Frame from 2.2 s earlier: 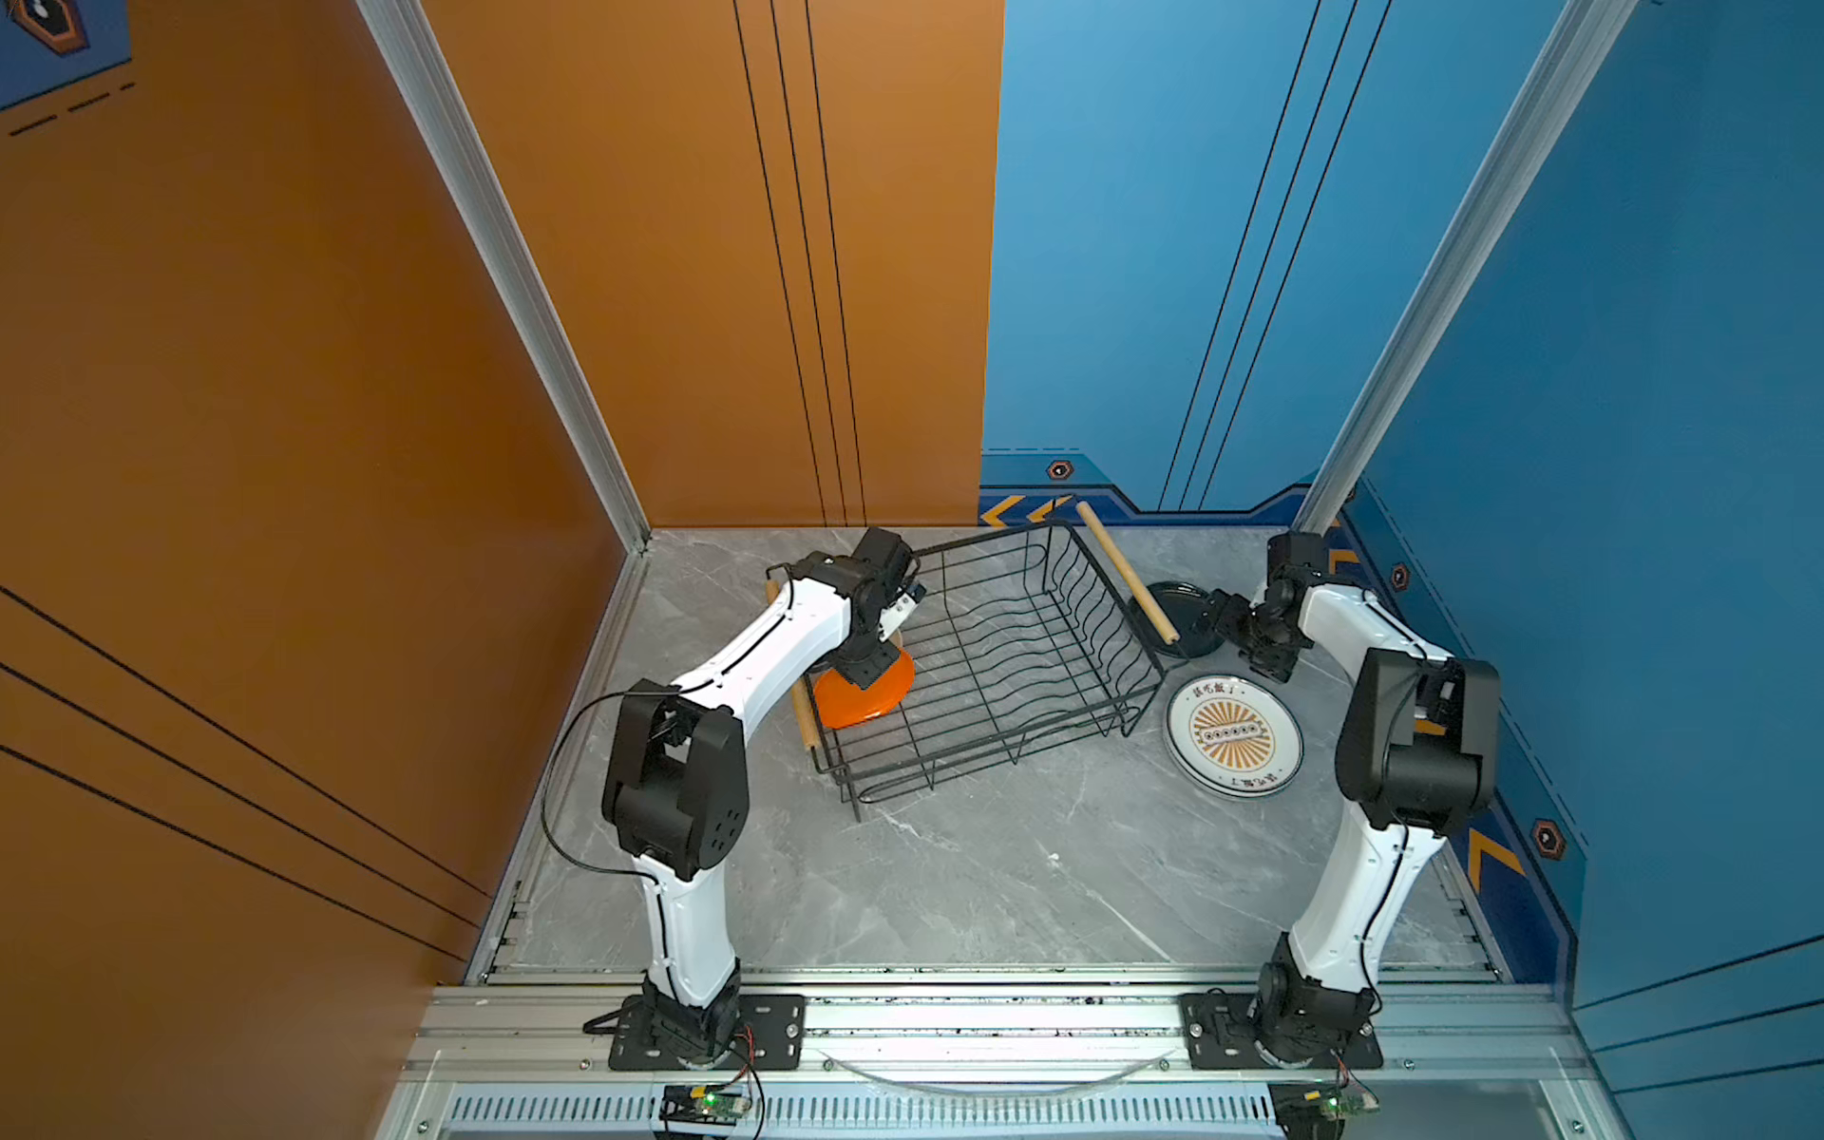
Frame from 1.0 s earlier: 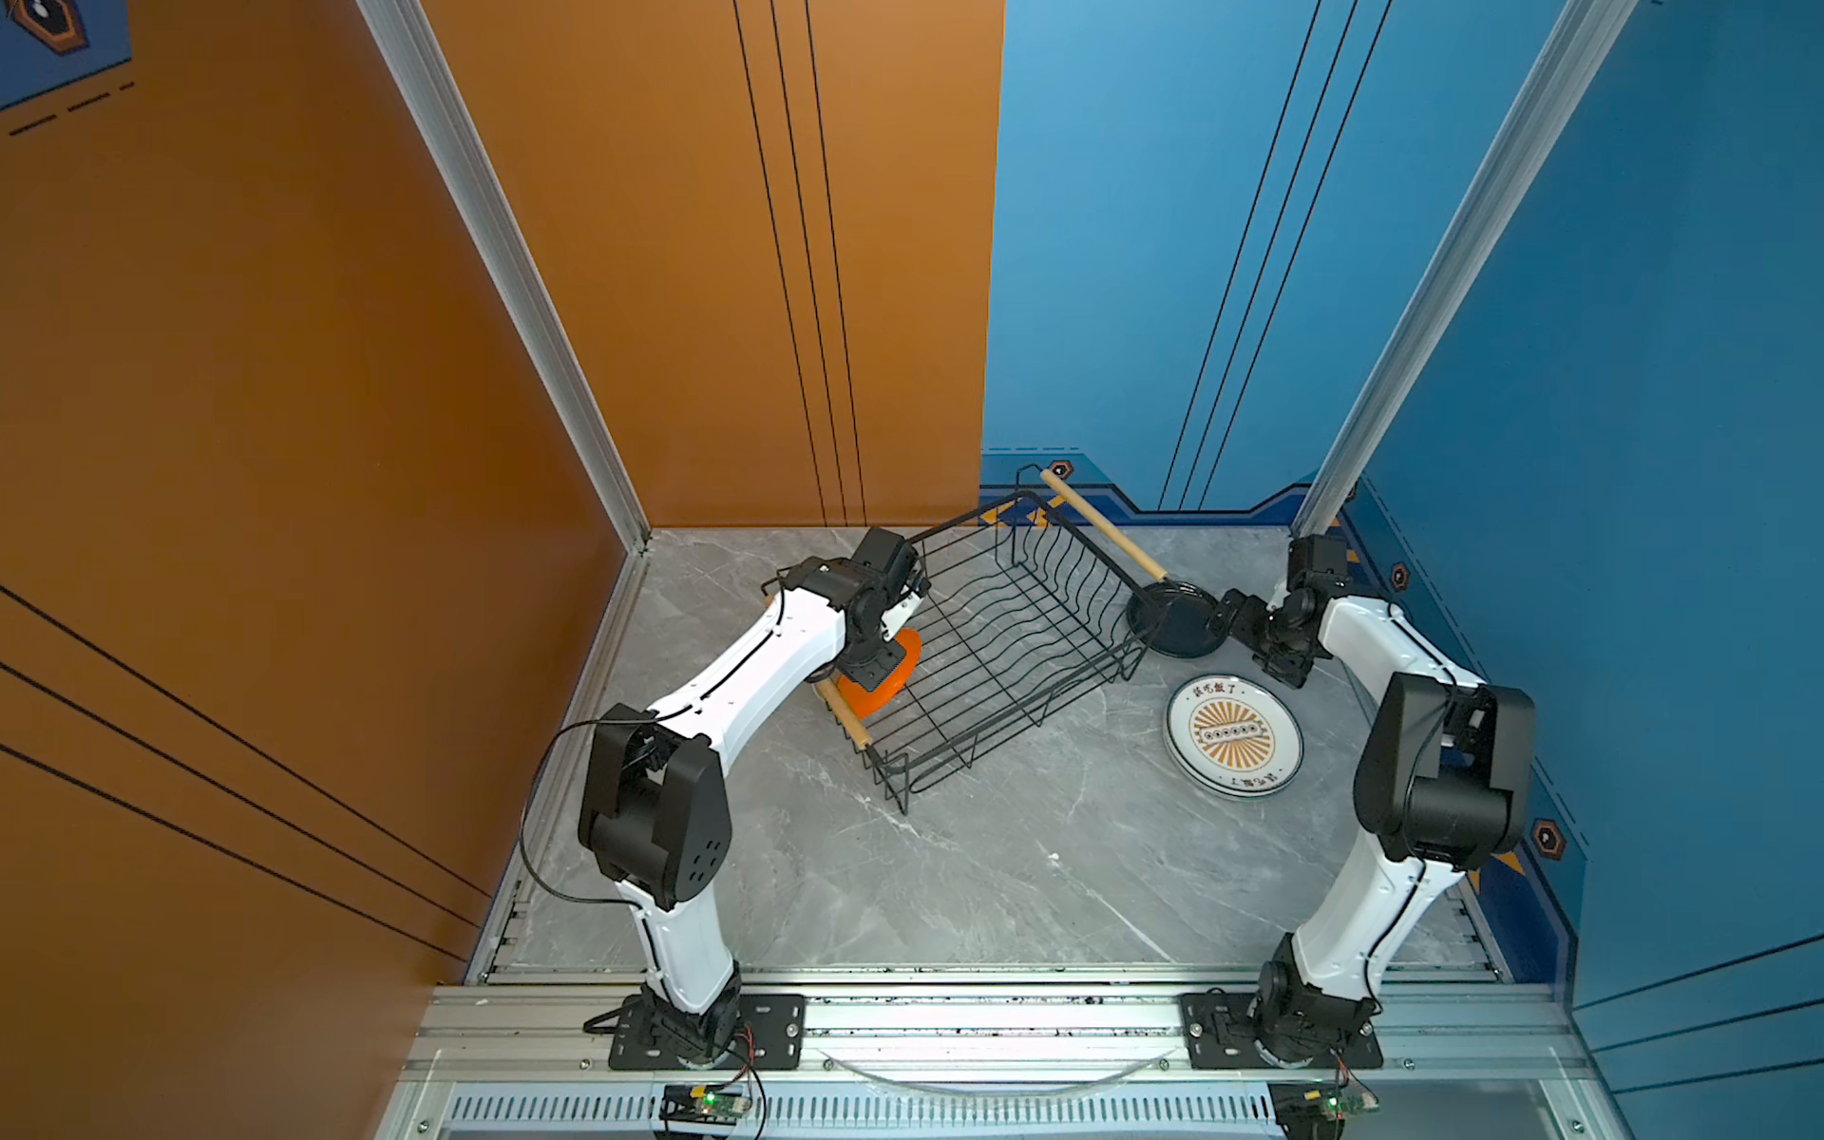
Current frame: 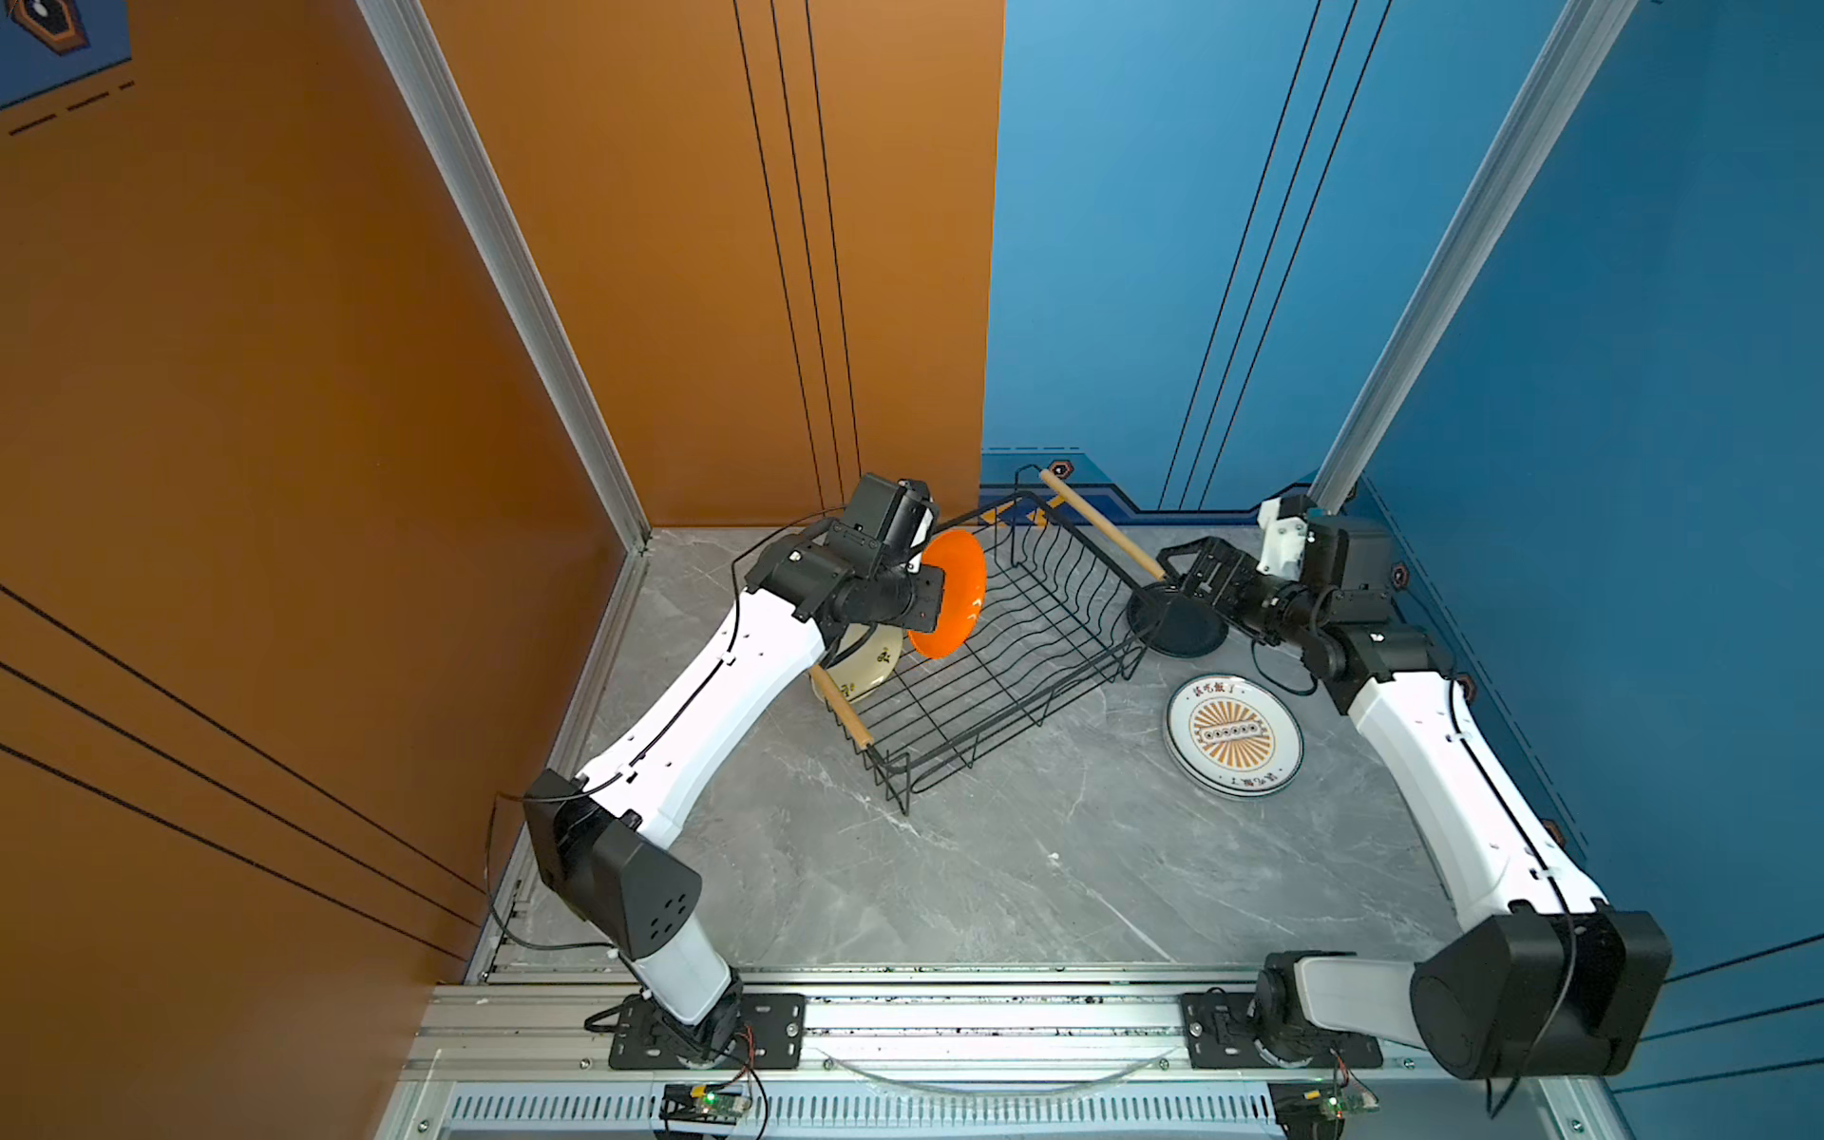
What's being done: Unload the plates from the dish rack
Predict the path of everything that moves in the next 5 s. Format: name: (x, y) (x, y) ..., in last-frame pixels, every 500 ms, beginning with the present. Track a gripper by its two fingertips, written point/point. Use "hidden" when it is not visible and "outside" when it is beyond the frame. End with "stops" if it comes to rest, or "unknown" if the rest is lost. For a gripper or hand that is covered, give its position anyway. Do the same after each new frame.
orange plate: (946, 593) (949, 580) (958, 584) (973, 575) (980, 567) (1031, 539) (1156, 494) (1207, 560) (1210, 607) (1204, 616) (1198, 616)
robot's left gripper: (919, 597)/(925, 598) (927, 590)/(933, 588) (934, 601)/(939, 599) (950, 599)/(953, 596) (959, 593)/(967, 585) (940, 606)/(973, 588) (858, 585)/(929, 587) (850, 589)/(917, 614) (842, 580)/(909, 610) stops
robot's right gripper: (1166, 557)/(1215, 591) (1039, 581)/(1076, 606) (1010, 581)/(1039, 606) (992, 576)/(1004, 592) (1000, 571)/(1001, 574) (1029, 545)/(1031, 548) (1208, 490)/(1210, 493) (1236, 569)/(1239, 572) (1229, 614)/(1232, 618) (1224, 621)/(1227, 624) (1214, 623)/(1224, 634)

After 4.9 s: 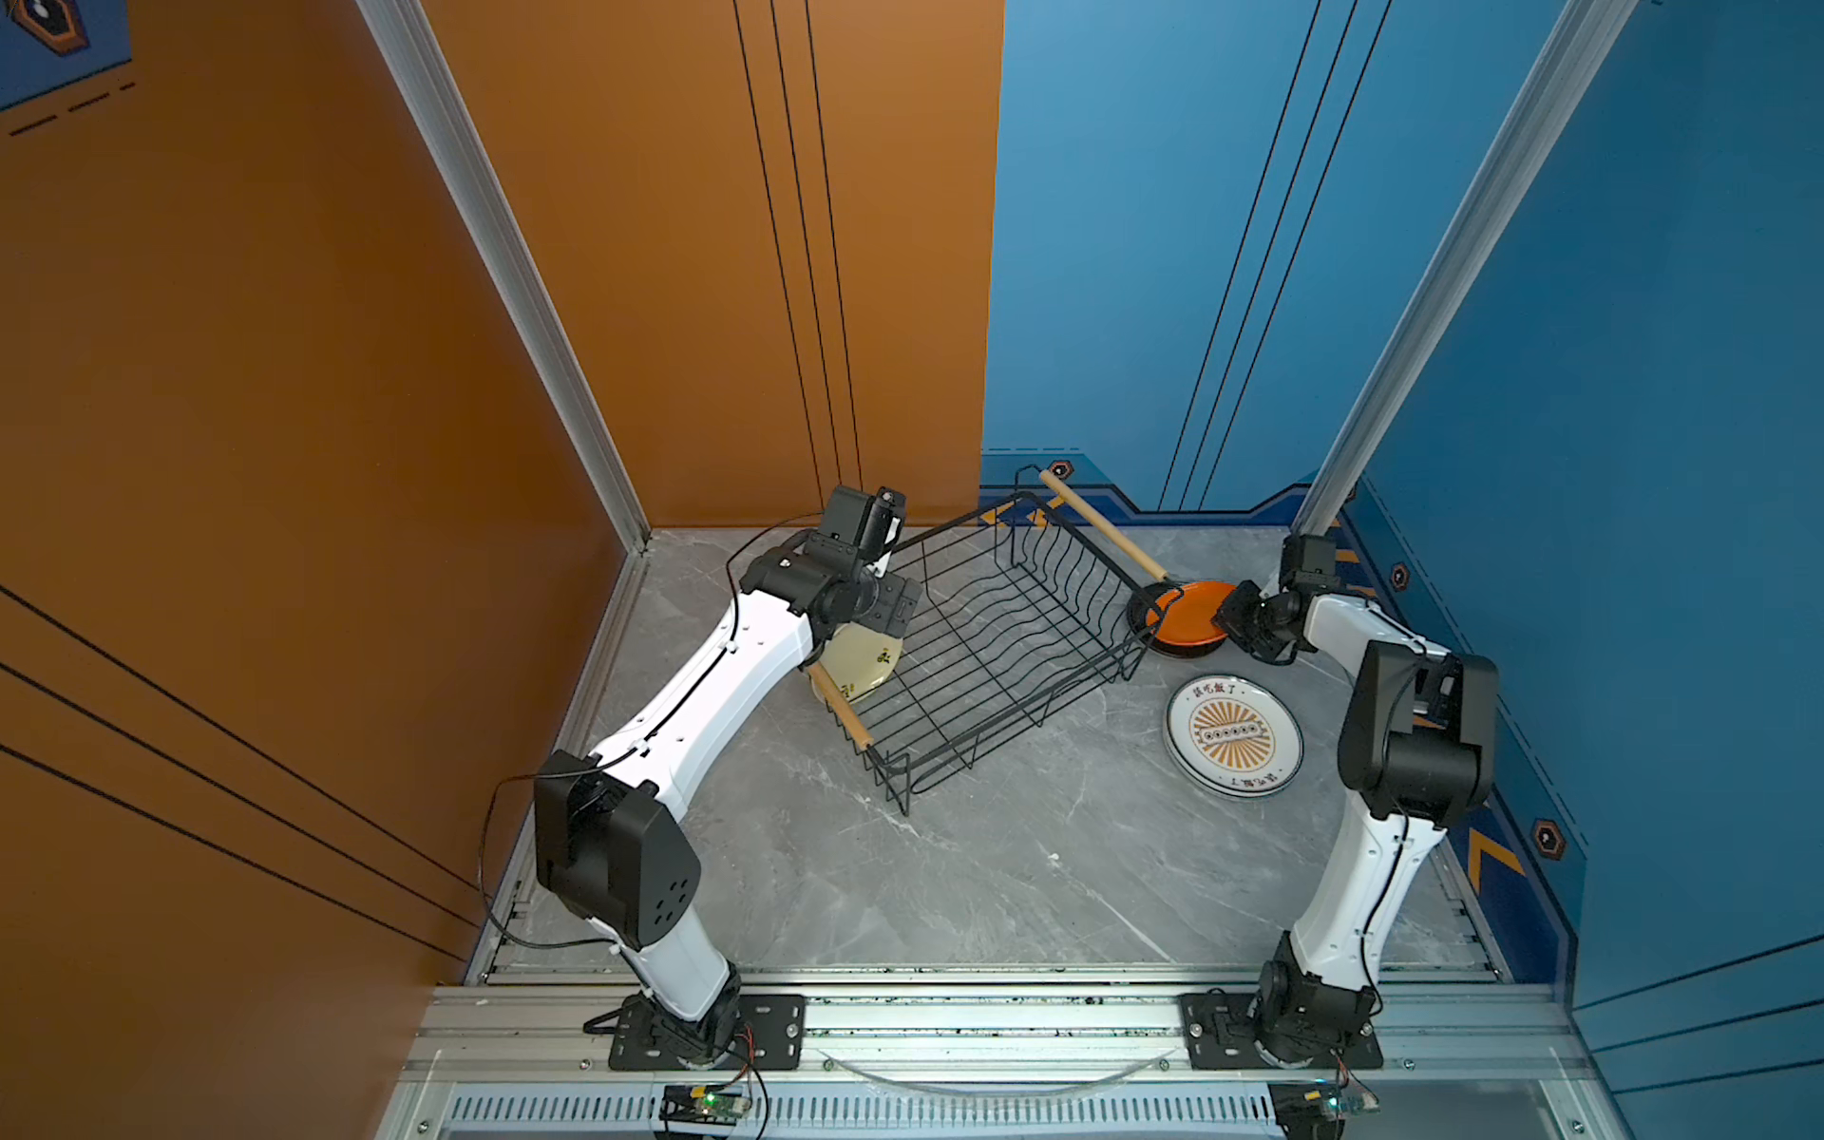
robot's left gripper: (835, 572)/(902, 600) (829, 569)/(897, 598) (827, 573)/(895, 602) (827, 579)/(894, 608) (827, 582)/(893, 612) (828, 586)/(892, 618) (828, 597)/(881, 628) (834, 617)/(869, 638) (842, 637)/(863, 650) stops
robot's right gripper: (1217, 619)/(1224, 627) (1205, 624)/(1227, 645) (1189, 620)/(1225, 646) (1169, 620)/(1225, 646) (1158, 619)/(1218, 639) (1151, 623)/(1212, 639) (1163, 627)/(1222, 651) (1171, 624)/(1228, 652) (1179, 619)/(1235, 650) stops

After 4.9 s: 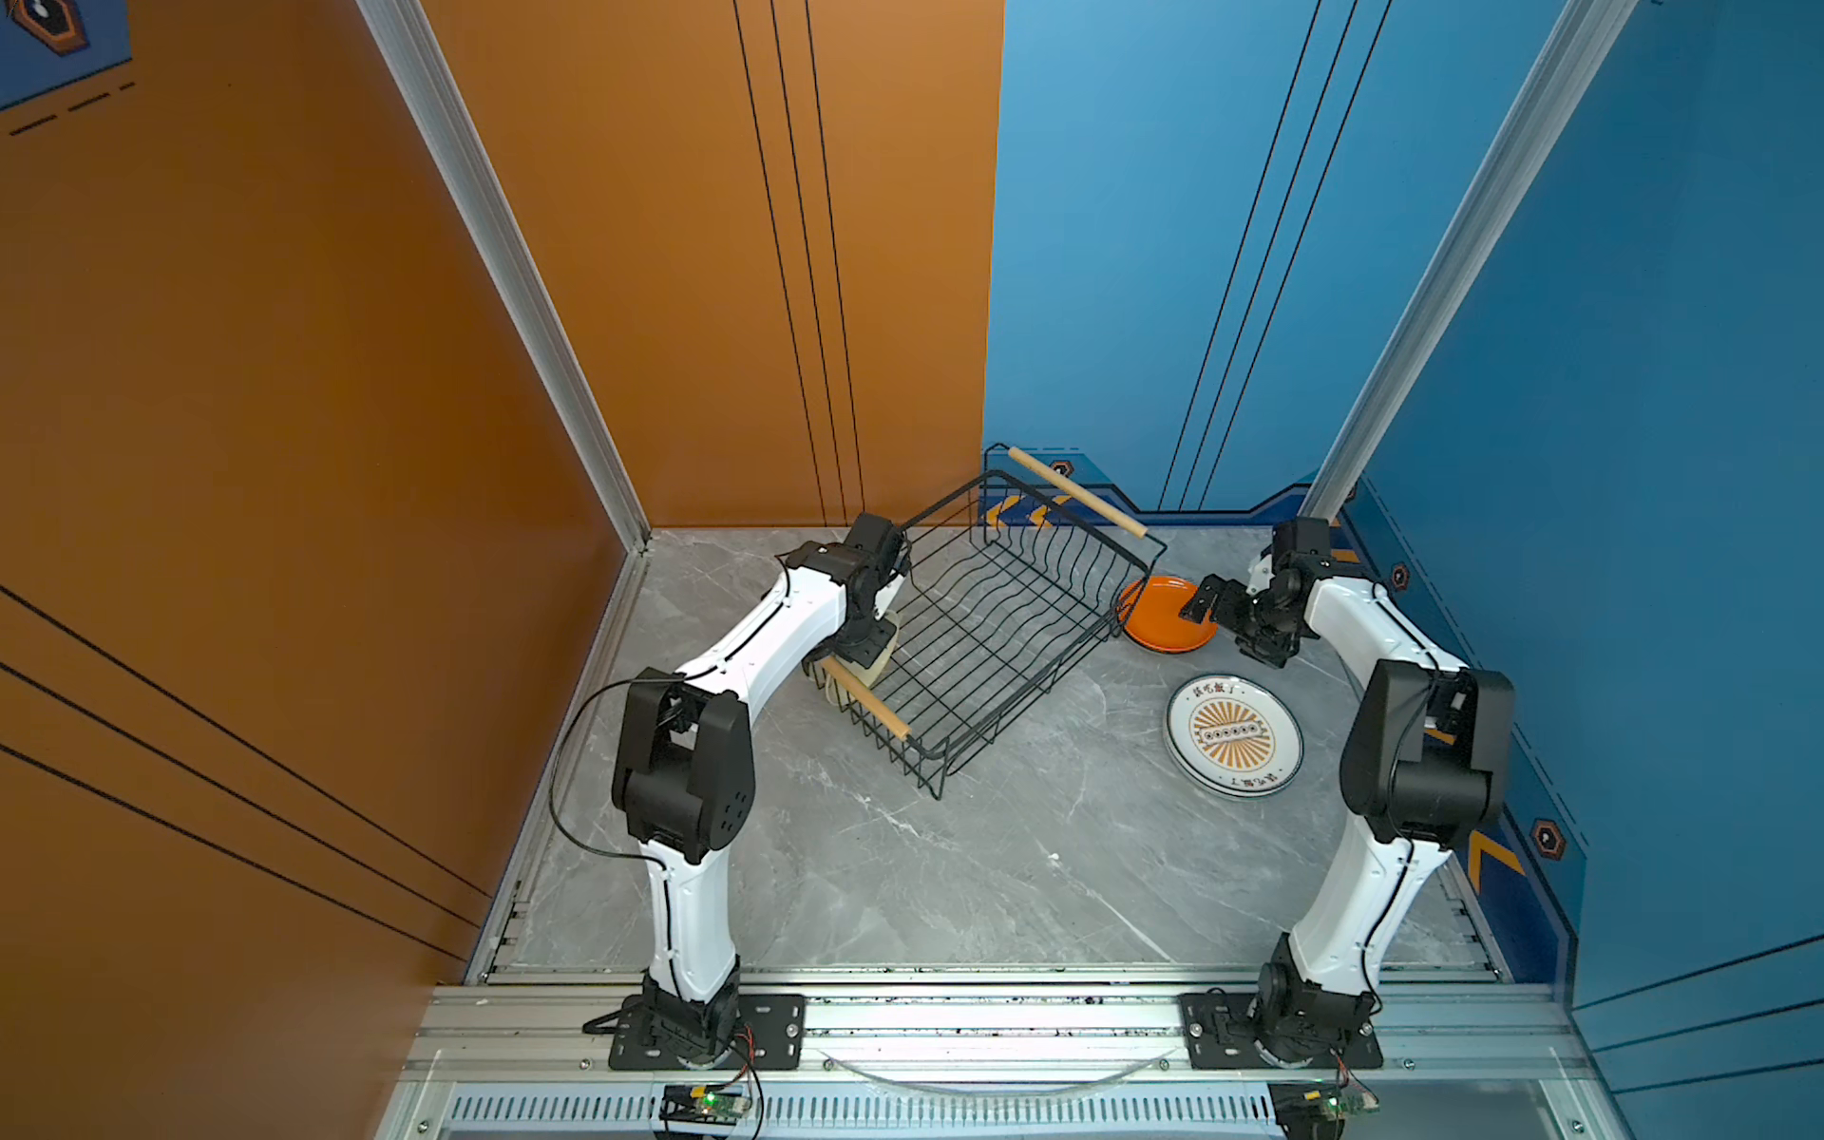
cream plate with small motifs: (861, 653) (891, 636) (939, 602) (991, 566) (1014, 566) (1026, 559) (1056, 537) (1154, 499) (1243, 533) (1216, 600) (1206, 608)
robot's left gripper: (850, 644)/(855, 647) (871, 627)/(877, 631) (926, 592)/(933, 593) (972, 572)/(978, 570) (997, 573)/(1002, 570) (1011, 568)/(1015, 565) (1006, 579)/(1028, 562) (897, 573)/(945, 568) (838, 582)/(910, 592) (825, 591)/(895, 603) (823, 592)/(892, 604)
robot's right gripper: (1186, 614)/(1241, 648) (1199, 603)/(1254, 639) (1191, 566)/(1234, 607) (1094, 560)/(1114, 596) (1053, 563)/(1064, 592) (1045, 556)/(1046, 567) (1050, 554)/(1050, 558) (1167, 494)/(1169, 497) (1266, 533)/(1270, 537) (1237, 604)/(1241, 608) (1221, 613)/(1225, 616)

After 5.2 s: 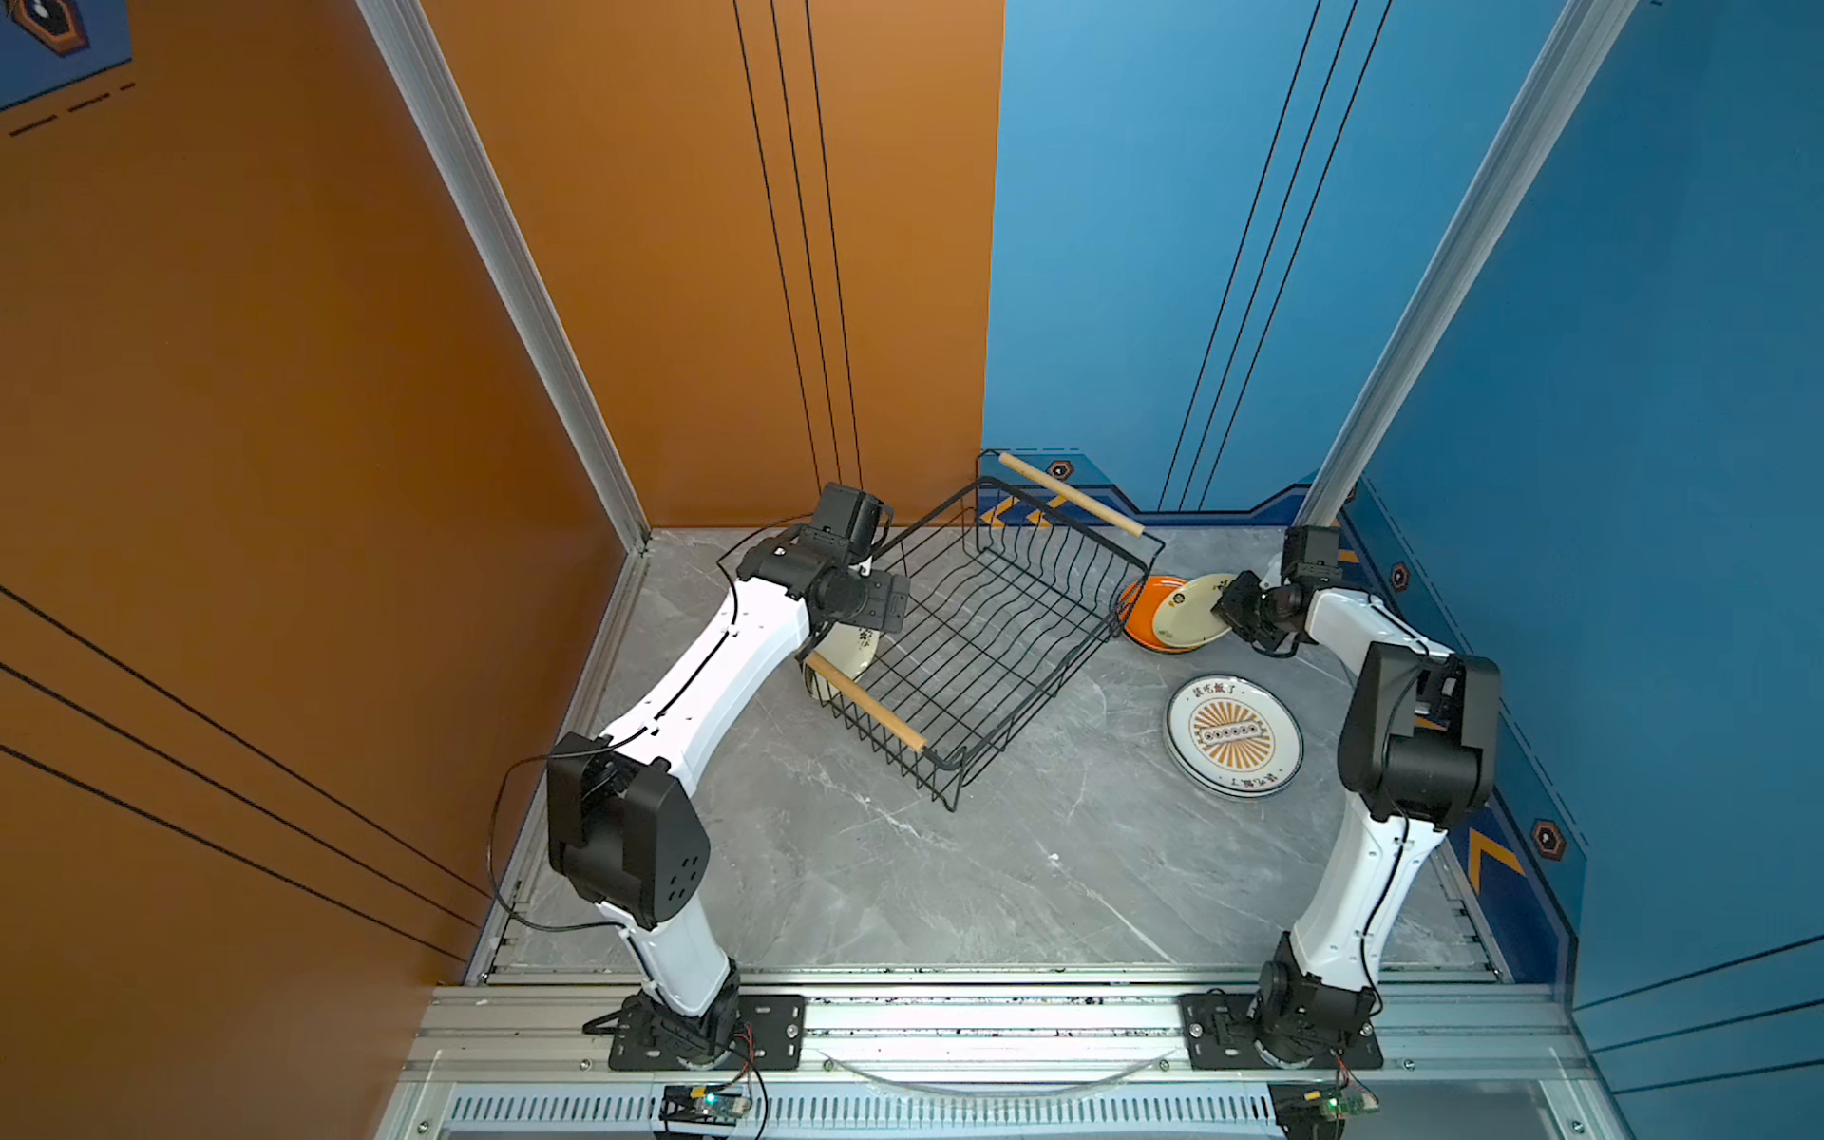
cream plate with small motifs: (1203, 610) (1175, 610) stops
cream plate with dark patch: (844, 647) (844, 647) (844, 647) (844, 647) (842, 649) (839, 653) (836, 653) (833, 653) (832, 653) (848, 653) (880, 630)
robot's left gripper: (823, 592)/(892, 604) (823, 592)/(893, 605) (816, 594)/(886, 606) (796, 598)/(867, 609) (800, 614)/(864, 627) (808, 628)/(846, 637) (812, 633)/(831, 637) (811, 637)/(818, 639) (810, 639)/(815, 640) (828, 646)/(832, 648) (856, 620)/(860, 621)
robot's right gripper: (1217, 609)/(1223, 615) (1199, 615)/(1219, 632) (1185, 603)/(1221, 627) (1166, 612)/(1209, 632) (1169, 622)/(1215, 642) (1196, 635)/(1244, 658) (1198, 629)/(1245, 654) (1207, 621)/(1253, 647) stops

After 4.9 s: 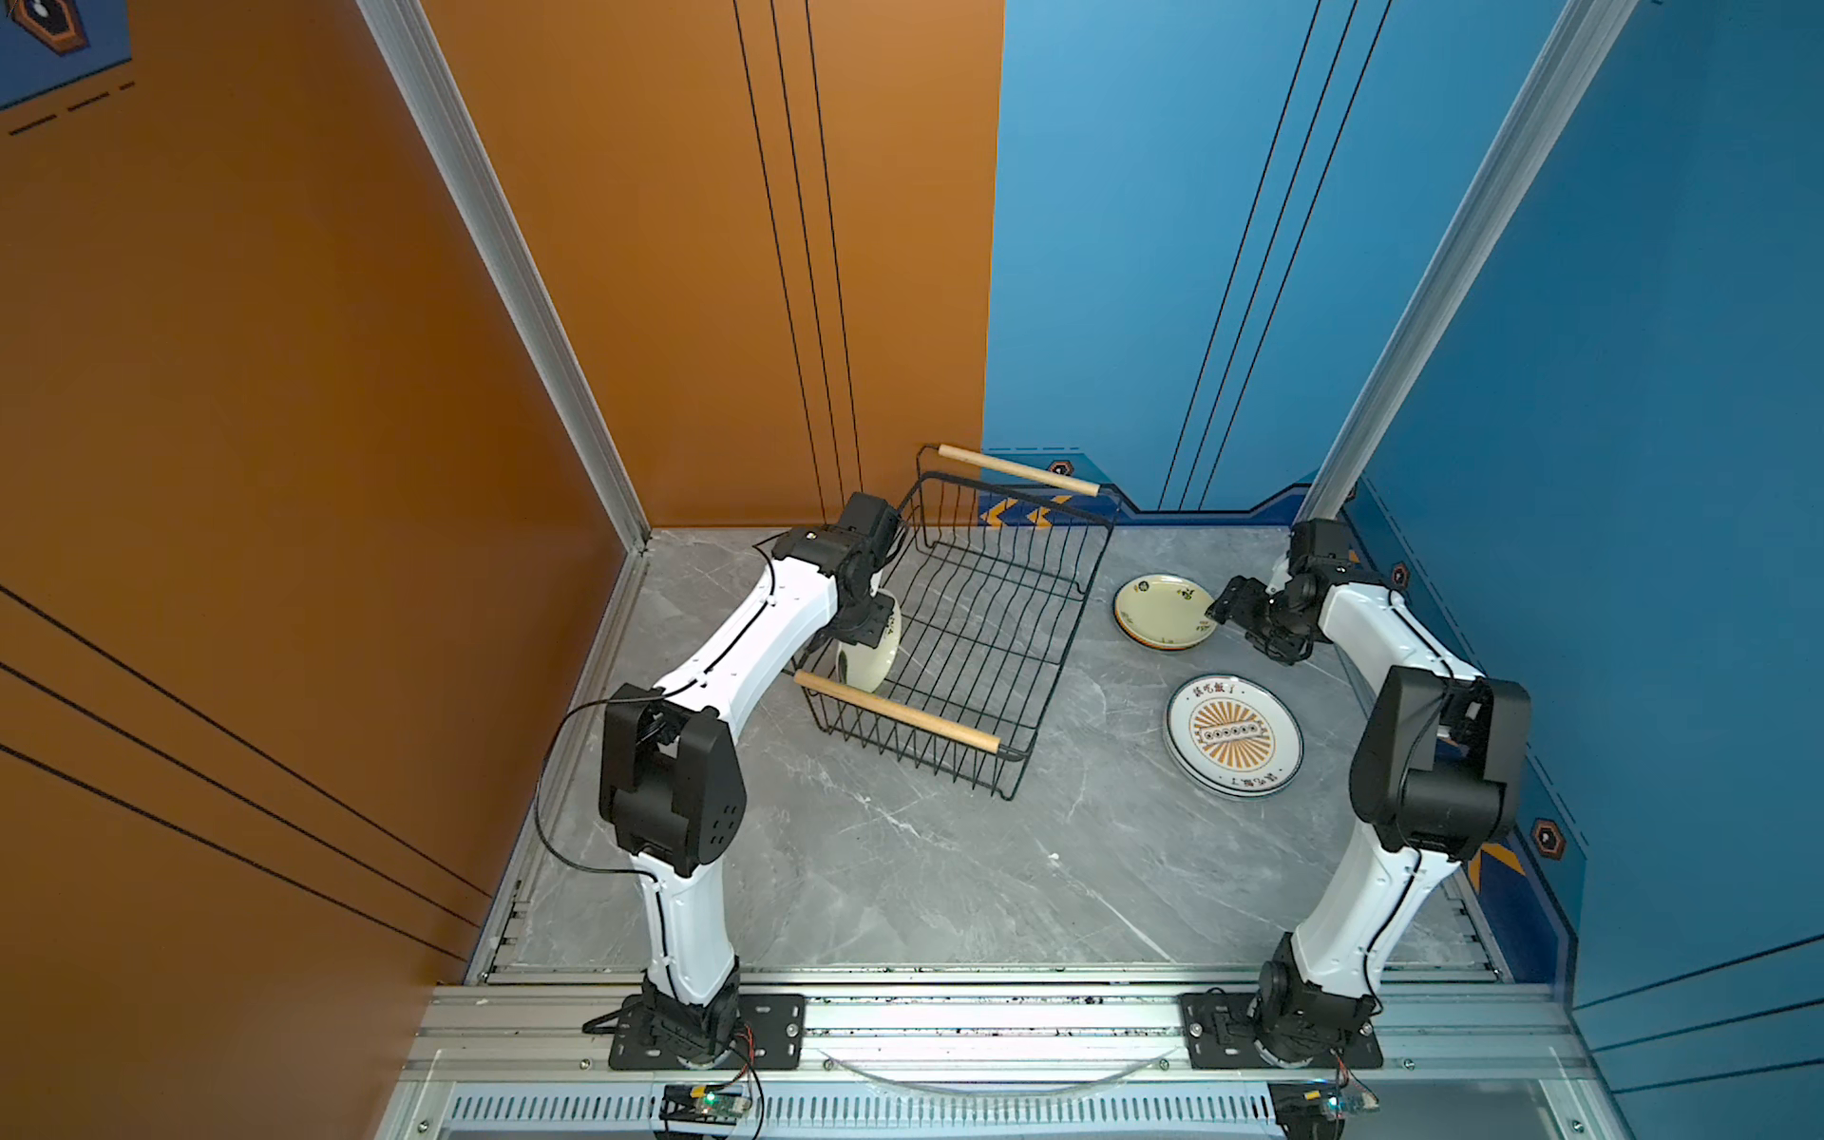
cream plate with dark patch: (869, 641) (921, 587) (989, 556) (1028, 552) (1050, 546) (1052, 539) (1136, 540) (1220, 541) (1223, 590) (1206, 595) (1197, 598)
robot's left gripper: (849, 627)/(853, 629) (894, 577)/(899, 578) (955, 555)/(960, 554) (1007, 562)/(1011, 561) (1021, 554)/(1024, 552) (1014, 556)/(1030, 546) (957, 579)/(998, 570) (839, 571)/(897, 571) (746, 592)/(810, 585) (722, 618)/(784, 607) (712, 627)/(787, 612)
robot's right gripper: (1213, 613)/(1256, 643) (1222, 617)/(1266, 648) (1196, 582)/(1224, 616) (1090, 560)/(1102, 587) (1070, 564)/(1076, 579) (1068, 556)/(1068, 559) (1121, 527)/(1123, 530) (1250, 541)/(1254, 544) (1241, 600)/(1245, 603) (1225, 604)/(1229, 607) (1218, 610)/(1222, 613)

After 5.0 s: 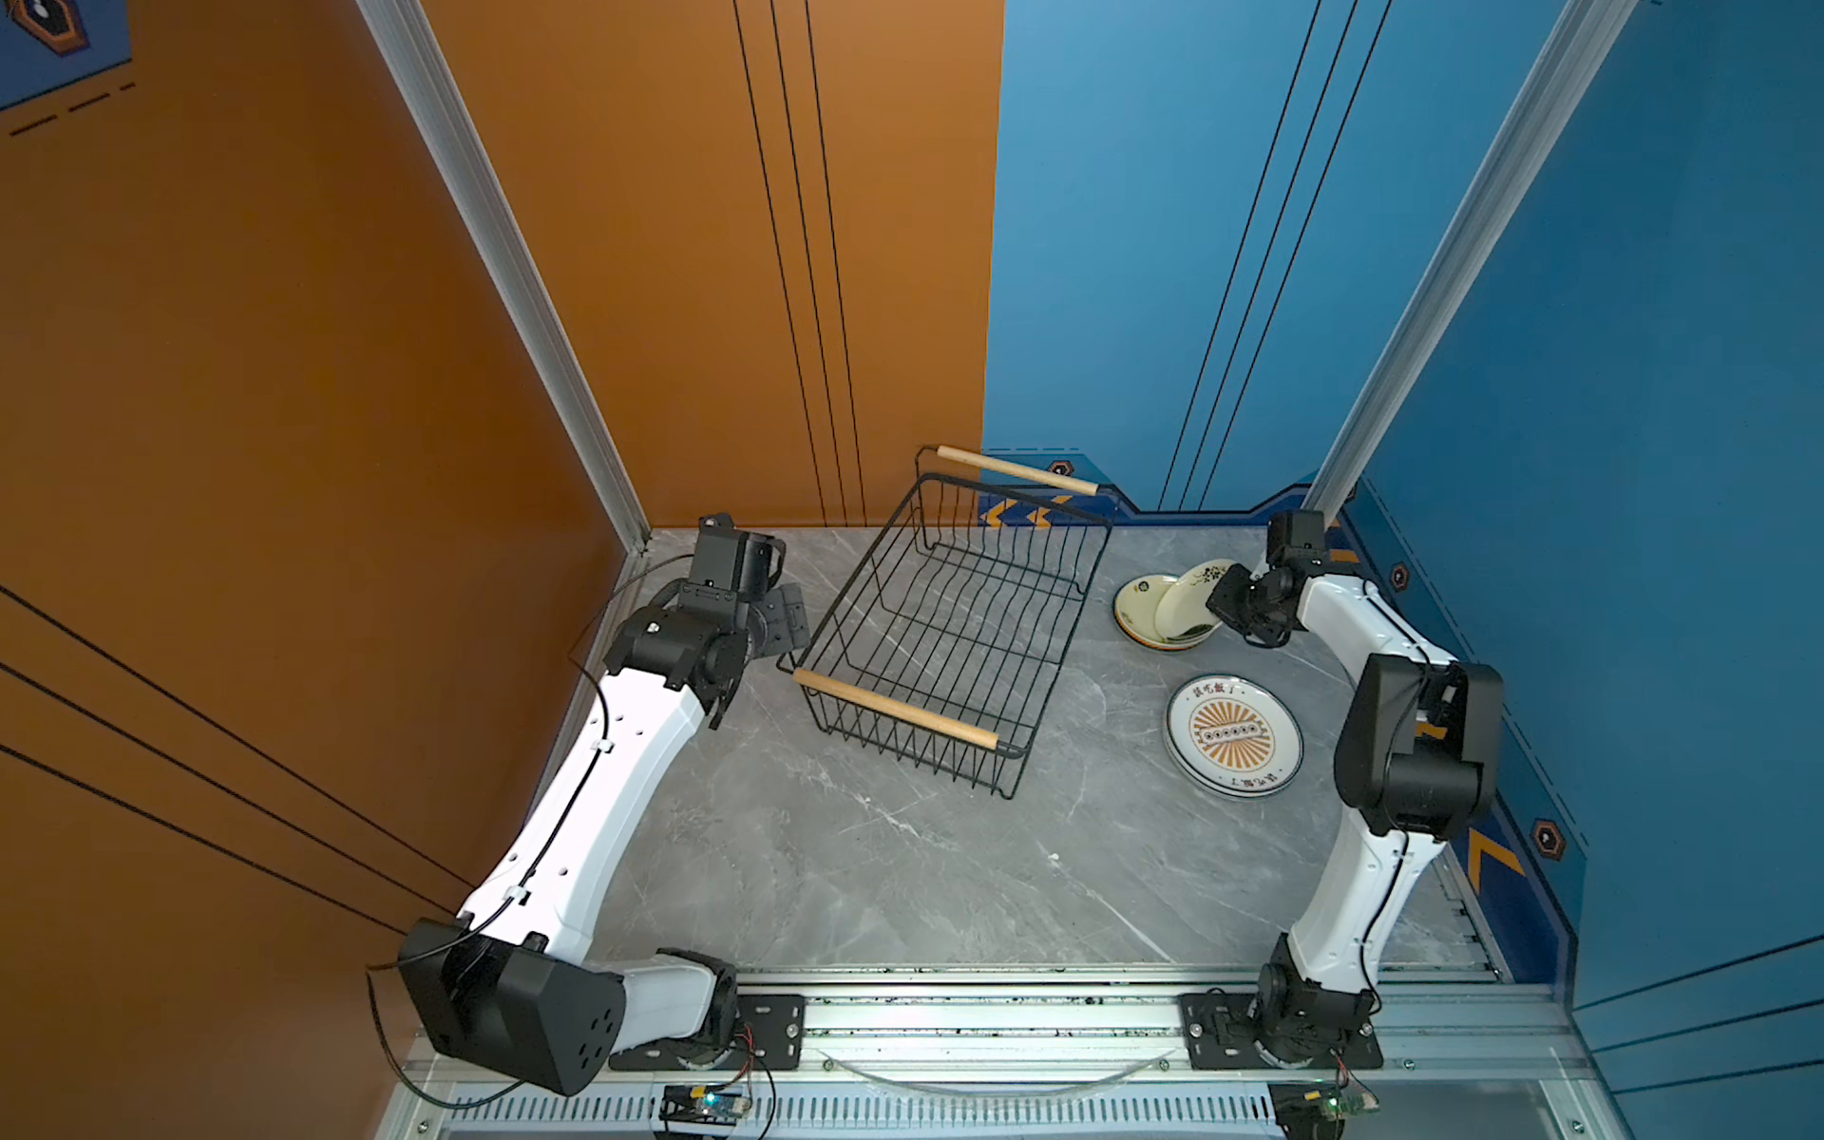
robot's left gripper: (712, 627)/(787, 612) (712, 628)/(787, 612) (715, 628)/(790, 612) (715, 627)/(790, 611) (715, 628)/(790, 612) (716, 630)/(791, 614) (706, 635)/(781, 617) (681, 652)/(755, 630) (682, 667)/(749, 644) (702, 663)/(767, 645) (747, 680)/(811, 671)
robot's right gripper: (1218, 610)/(1222, 613) (1208, 611)/(1214, 616) (1200, 610)/(1219, 624) (1189, 615)/(1220, 637) (1167, 611)/(1214, 631) (1159, 620)/(1213, 635) (1154, 621)/(1210, 637) (1158, 610)/(1221, 630) (1190, 625)/(1254, 656) (1197, 645)/(1261, 677) (1212, 656)/(1280, 688)

